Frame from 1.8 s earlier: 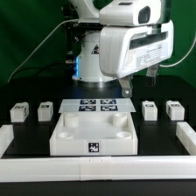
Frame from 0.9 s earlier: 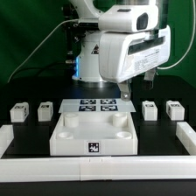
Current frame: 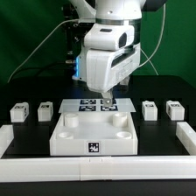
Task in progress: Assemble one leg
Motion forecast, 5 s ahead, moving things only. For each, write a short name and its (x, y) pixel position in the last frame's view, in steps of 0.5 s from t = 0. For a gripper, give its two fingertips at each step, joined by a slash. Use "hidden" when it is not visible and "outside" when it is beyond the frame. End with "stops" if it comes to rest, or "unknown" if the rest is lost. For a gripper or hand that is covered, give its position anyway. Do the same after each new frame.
white square tabletop: (94, 134) (94, 134) (94, 134) (94, 134) (94, 134) (95, 132) (95, 133) (112, 137) (134, 141) (144, 143) (144, 143)
gripper: (110, 104)/(121, 94) (111, 105)/(114, 96) (108, 110)/(106, 100) (103, 120)/(102, 109) (103, 123)/(103, 113) (103, 118)/(103, 117) (103, 118)/(103, 117) (117, 123)/(117, 122) (141, 126)/(141, 125) (144, 127)/(144, 126) (146, 132)/(142, 121)

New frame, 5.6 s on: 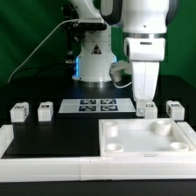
gripper: (141, 116)/(138, 107) (137, 103)/(138, 96) (133, 103)/(143, 96) (138, 101)/(162, 98) (157, 102)/(184, 100) (164, 103)/(191, 101) (161, 103)/(187, 102) (161, 105)/(186, 105) (167, 108)/(193, 108) (163, 106)/(187, 107) (164, 110)/(188, 110)

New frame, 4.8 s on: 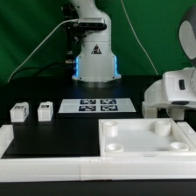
white table leg with markers: (175, 110) (175, 110) (175, 110) (175, 110) (171, 94) (167, 77) (173, 76) (174, 78) (170, 82) (172, 84) (174, 86)
gripper: (164, 109)/(188, 110) (163, 111)/(187, 111) (162, 111)/(184, 112) (168, 111)/(179, 112) (165, 102)/(176, 103) (160, 77)/(172, 78) (168, 78)/(180, 78) (168, 78)/(181, 77) (168, 81)/(180, 79) (165, 81)/(179, 79) (167, 83)/(181, 81)

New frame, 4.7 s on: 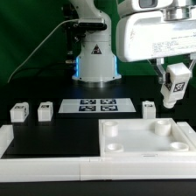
white table leg with markers: (176, 85) (173, 88) (171, 91) (168, 96) (170, 108) (179, 116) (182, 122) (183, 125) (184, 126) stops
gripper: (168, 82)/(182, 80) (164, 83)/(179, 81) (162, 86)/(176, 85) (160, 86)/(174, 86) (161, 103)/(176, 102) (171, 109)/(187, 108) (175, 117)/(190, 115) (175, 121)/(189, 119) (176, 121)/(191, 119) (166, 116)/outside (168, 107)/outside

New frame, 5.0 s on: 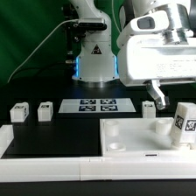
white table leg with markers: (185, 126) (185, 126) (185, 126) (185, 126) (185, 126) (182, 126) (180, 126) stops
gripper: (168, 107)/outside (171, 111)/outside (171, 107)/outside (169, 109)/outside (165, 115)/outside (168, 115)/(192, 109) (171, 114)/(186, 110) (171, 112)/(189, 111) (174, 110)/(191, 113) (177, 109)/(190, 114) (166, 108)/outside

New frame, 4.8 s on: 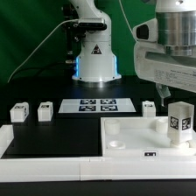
gripper: (170, 107)/outside (163, 112)/outside (164, 117)/outside (166, 119)/(193, 111) (172, 117)/(186, 113) (172, 115)/(189, 115) (173, 113)/(189, 116) (176, 113)/(188, 119) (173, 111)/(194, 121) (166, 113)/outside (164, 117)/outside

